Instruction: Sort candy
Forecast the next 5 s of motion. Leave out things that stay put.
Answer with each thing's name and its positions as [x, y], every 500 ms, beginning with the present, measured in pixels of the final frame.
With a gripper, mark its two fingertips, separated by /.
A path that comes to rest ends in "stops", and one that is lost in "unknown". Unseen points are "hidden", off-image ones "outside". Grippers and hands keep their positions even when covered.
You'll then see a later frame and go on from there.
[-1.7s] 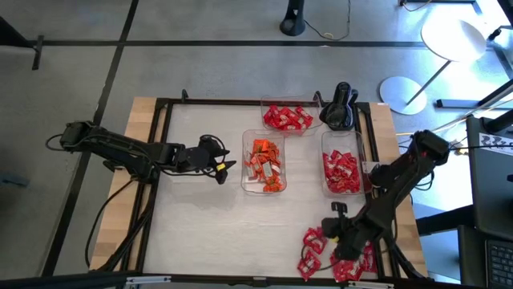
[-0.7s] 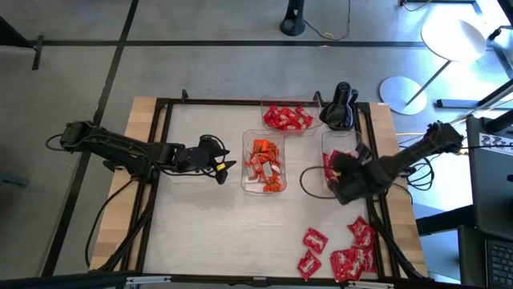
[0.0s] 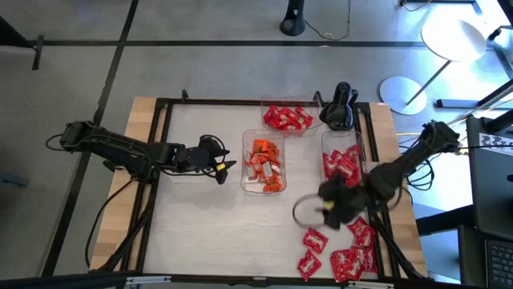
red candy packet: [315, 240] [315, 240] [315, 240] [320, 222] [328, 194] [337, 176] stops
red candy packet: [309, 265] [309, 265] [309, 265] [309, 265] [309, 265] [309, 265] [309, 265] [309, 265] [309, 260] [313, 237] [322, 197]
robot's right gripper: [316, 208]/[319, 193] [314, 247]/[313, 231] [314, 247]/[314, 233] [316, 237]/[316, 234] [328, 186]/[330, 183] [340, 170]/[344, 166] [320, 200]/[326, 188] [304, 252]/[304, 237] [306, 267]/[305, 253] [305, 259]/[305, 257] [323, 198]/[323, 197]

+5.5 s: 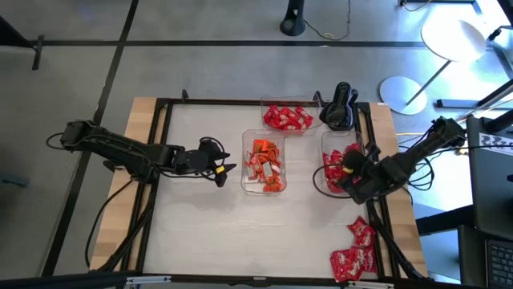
red candy packet: [365, 237] [365, 237] [365, 237] hidden hidden hidden [341, 207] [338, 178] [337, 169] stops
robot's right gripper: [342, 161]/[343, 160] [343, 194]/[349, 184] [345, 237]/[346, 226] [361, 243]/[359, 232] [362, 240]/[360, 231] [362, 237]/[362, 236] [344, 215]/[344, 215] [345, 165]/[345, 165] [346, 170]/[351, 163] [347, 218]/[350, 203] [355, 231]/[355, 218]

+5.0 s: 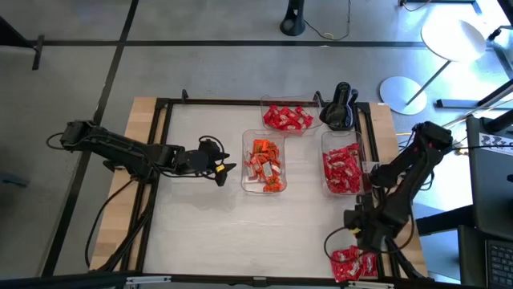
red candy packet: hidden hidden hidden [347, 225] [337, 176] [338, 159] stops
red candy packet: [342, 270] [342, 270] [342, 270] [342, 270] [342, 270] [342, 270] [342, 270] [342, 270] [342, 269] [342, 269] [341, 254]
robot's right gripper: [355, 231]/[355, 218] [354, 230]/[354, 218] [353, 228]/[353, 226] [341, 220]/[341, 219] [341, 160]/[341, 160] [343, 160]/[348, 153] [335, 191]/[340, 177] [340, 246]/[339, 230] [340, 265]/[338, 249] [337, 260]/[336, 250] [337, 247]/[337, 245]

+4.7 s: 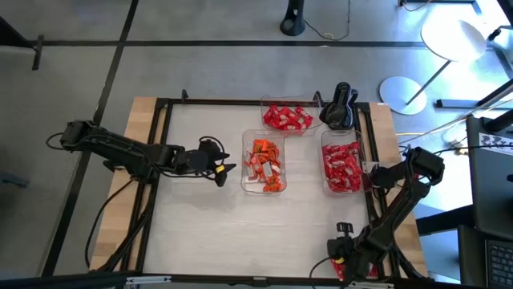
red candy packet: [341, 269] [337, 237] [338, 191] [340, 172] stops
red candy packet: [341, 259] [341, 257] [341, 256] [341, 256] [341, 256] [341, 256] [341, 256] hidden hidden [335, 239] [338, 204]
robot's right gripper: [337, 256]/[337, 250] [331, 233]/[331, 232] [336, 182]/[336, 182] [343, 161]/[345, 158] [337, 183]/[343, 173] [332, 229]/[334, 216] [341, 254]/[347, 242] [336, 257]/[344, 247] [336, 250]/[341, 244] [335, 240]/[337, 237] [337, 202]/[338, 200]

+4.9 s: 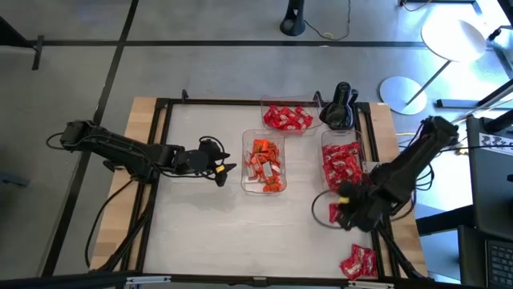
red candy packet: [337, 213] [345, 171] stops
red candy packet: [352, 268] [352, 268] [352, 268] [352, 268] [351, 268] [351, 268] [348, 246] [338, 197] [340, 174] stops
robot's right gripper: [336, 209]/[337, 208] [345, 168]/[347, 166] [333, 185]/[340, 176] [344, 262]/[345, 248] [351, 269]/[350, 255] [349, 264]/[349, 255] [344, 259]/[345, 257] [337, 189]/[337, 189] [342, 161]/[343, 159] [340, 175]/[347, 165] [341, 234]/[343, 221]

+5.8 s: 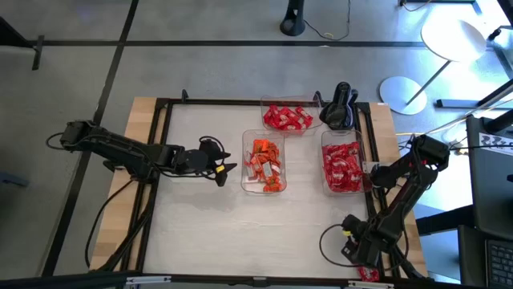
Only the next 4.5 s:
red candy packet: hidden hidden hidden [357, 257] [350, 219] [344, 181] [342, 167] stops
robot's right gripper: [351, 248]/[360, 239] [353, 257]/[358, 247] [357, 251]/[359, 244] [351, 248]/[351, 248] [343, 217]/[343, 217] [350, 168]/[350, 168] [349, 173]/[356, 166] [340, 236]/[342, 222] [361, 272]/[359, 258] [366, 275]/[363, 261]

